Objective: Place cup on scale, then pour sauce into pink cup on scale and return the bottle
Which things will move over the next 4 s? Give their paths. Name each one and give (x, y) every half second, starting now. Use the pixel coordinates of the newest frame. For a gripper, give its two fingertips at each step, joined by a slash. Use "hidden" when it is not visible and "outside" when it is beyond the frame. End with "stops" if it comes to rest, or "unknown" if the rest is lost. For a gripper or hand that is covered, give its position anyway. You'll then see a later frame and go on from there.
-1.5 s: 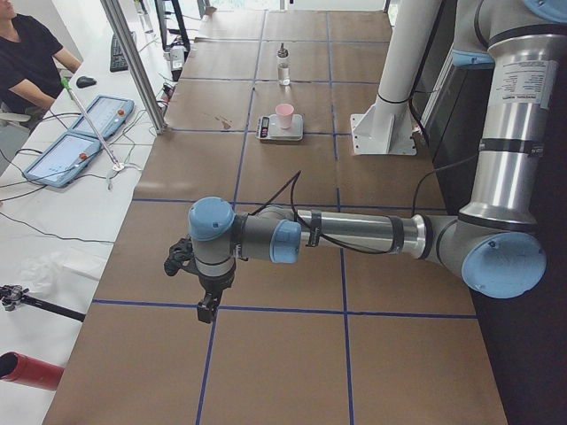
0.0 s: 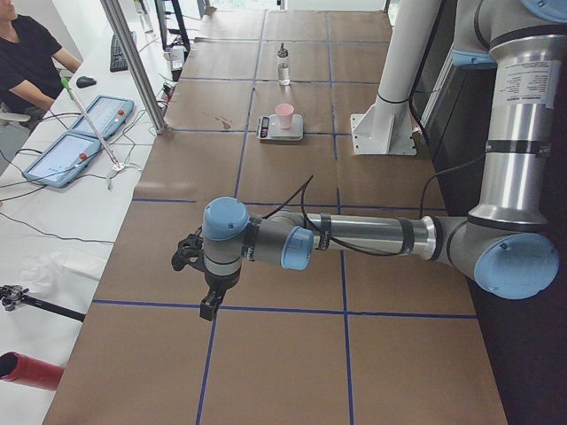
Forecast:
robot's left gripper: (212, 315)/(229, 285) (214, 316)/(230, 286) (217, 315)/(228, 283) (224, 311)/(232, 279) (225, 310)/(233, 278) (225, 310)/(234, 278) (224, 309)/(233, 277) (223, 308)/(232, 276) (222, 303)/(231, 272)

